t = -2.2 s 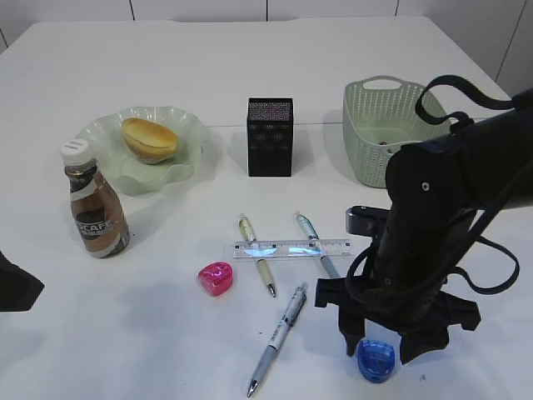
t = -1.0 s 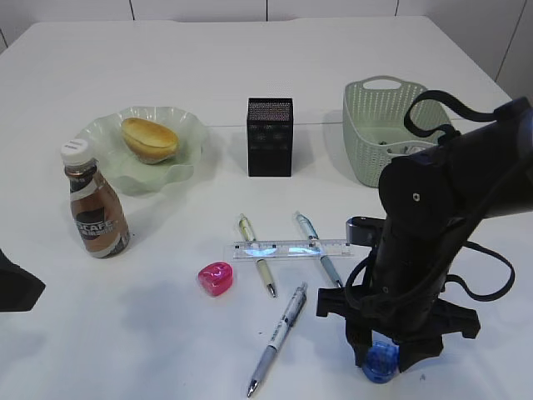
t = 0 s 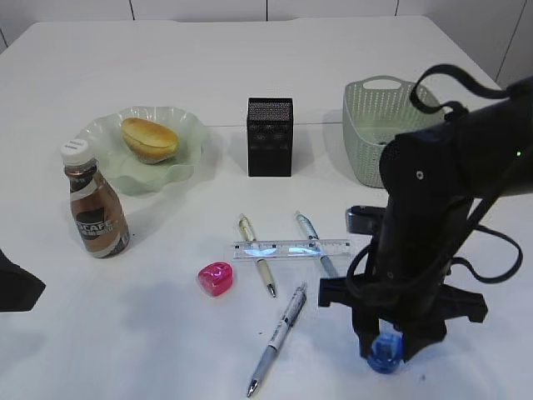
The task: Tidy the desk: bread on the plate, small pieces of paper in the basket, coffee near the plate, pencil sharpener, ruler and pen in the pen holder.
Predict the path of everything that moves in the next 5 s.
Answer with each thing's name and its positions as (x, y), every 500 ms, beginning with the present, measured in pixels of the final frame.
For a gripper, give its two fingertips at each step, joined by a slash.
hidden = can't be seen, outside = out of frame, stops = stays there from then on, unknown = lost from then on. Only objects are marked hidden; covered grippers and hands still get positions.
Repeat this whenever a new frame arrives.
blue pencil sharpener: (385, 352) (351, 221) (355, 104) (335, 65) hidden hidden (264, 82) (262, 85) (263, 90) (265, 88) (266, 87)
robot's left gripper: outside/(28, 293) outside/(28, 293) outside/(28, 293) outside/(29, 289) outside/(35, 270) outside/(37, 265) (2, 240)/(40, 258) stops
robot's right gripper: (369, 362)/(404, 366) (334, 230)/(366, 232) (340, 94)/(371, 91) (313, 70)/(341, 64) (271, 74)/(296, 67) (264, 91)/(285, 84) (263, 91)/(283, 83) (258, 96)/(277, 88) (260, 100)/(278, 92) (260, 94)/(279, 86) (263, 93)/(282, 84)

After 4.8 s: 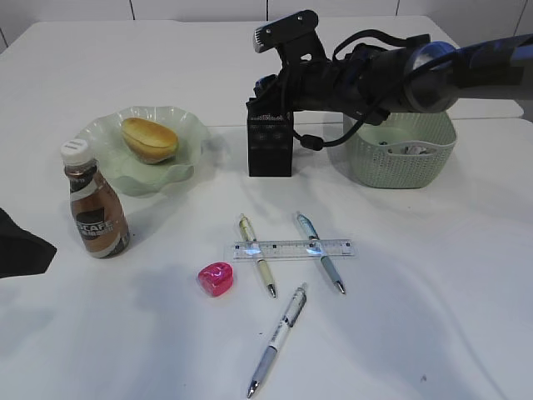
robot's right gripper: (264, 94)/(282, 85) (264, 94)/(282, 84) (263, 94)/(281, 83) (262, 94)/(281, 83) (261, 95)/(281, 82) (260, 95)/(282, 82) (288, 72)/(313, 60) (294, 64)/(324, 56) (286, 127)/(315, 117) (290, 119)/(322, 110) (319, 119)/(354, 108)

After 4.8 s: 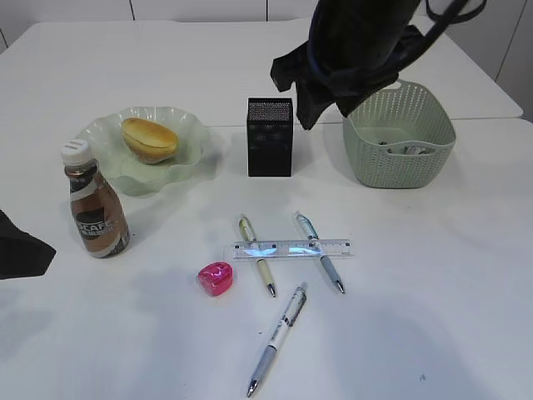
robot's left gripper: (3, 241)/(39, 258) outside/(34, 270) (5, 261)/(40, 280) (35, 257)/(67, 277) (105, 229)/(133, 250) (151, 238)/(177, 256) (175, 261)/(200, 282) (189, 265)/(214, 286) (191, 260)/(215, 282) (194, 266)/(218, 287) (206, 272)/(230, 294)
robot's right gripper: (306, 120)/(340, 110) (352, 158)/(388, 143) (413, 202)/(451, 183) (441, 265)/(477, 243) (468, 299)/(503, 273) (484, 326)/(518, 297) stops

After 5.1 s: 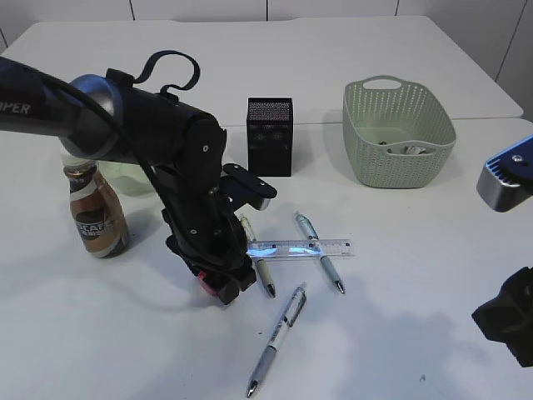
pink pencil sharpener: (213, 281) (209, 284) (205, 286) (209, 251) (217, 199) hidden hidden hidden hidden hidden hidden
robot's left gripper: (205, 271)/(229, 293) (205, 269)/(228, 290) (208, 273)/(224, 287) (189, 261)/(205, 276) (210, 180)/(229, 193) (243, 129)/(261, 141) (251, 64)/(272, 70) (239, 51)/(260, 53) (259, 62)/(278, 63) (262, 94)/(280, 95) (257, 90)/(275, 91)
robot's right gripper: (485, 325)/(518, 297) (485, 325)/(518, 297) (485, 325)/(518, 297) (485, 325)/(518, 297) (485, 325)/(518, 297) (485, 325)/(518, 297) (484, 323)/(516, 296) (478, 315)/(510, 288) (476, 312)/(508, 285) stops

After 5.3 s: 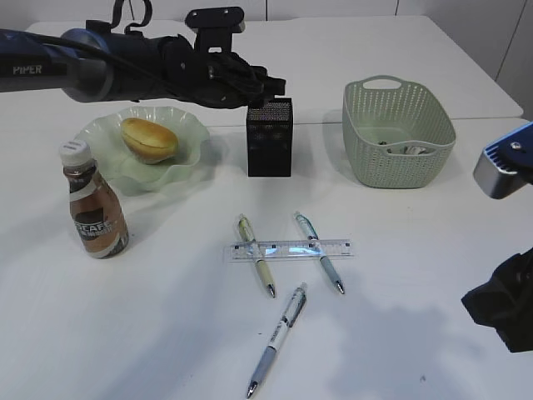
robot's left gripper: (253, 89)/(270, 89) (259, 93)/(276, 93) (259, 92)/(276, 91) (259, 87)/(276, 86) (264, 88)/(281, 87) (266, 88)/(284, 88) (262, 88)/(288, 87) (261, 99)/(287, 99) (235, 103)/(262, 104) (204, 157)/(233, 161) (195, 124)/(224, 127)
robot's right gripper: (475, 310)/(507, 284) (472, 306)/(505, 280) (467, 300)/(500, 274) (458, 287)/(491, 263) stops

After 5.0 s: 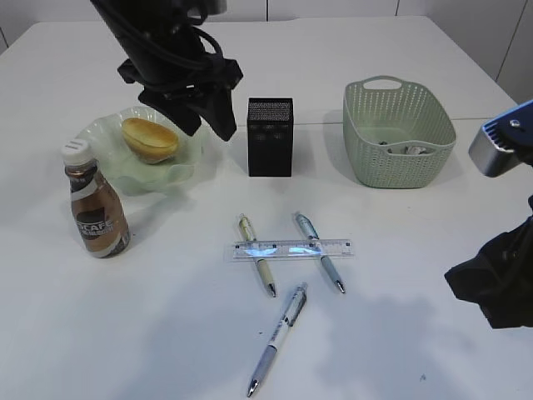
robot's left gripper: (196, 128)/(225, 131) (154, 102)/(185, 106) (76, 172)/(108, 181) (30, 279)/(60, 294) (10, 274)/(39, 293) outside outside outside/(15, 226) outside/(19, 222) outside/(21, 218) outside/(22, 217)
robot's right gripper: (456, 285)/(489, 261) (456, 285)/(489, 260) (456, 285)/(489, 260) (458, 288)/(491, 263) (437, 269)/(467, 243) (383, 215)/(409, 191) (353, 222)/(365, 195) (321, 226)/(320, 198) (306, 240)/(304, 213) (290, 236)/(291, 208) (293, 245)/(292, 216)

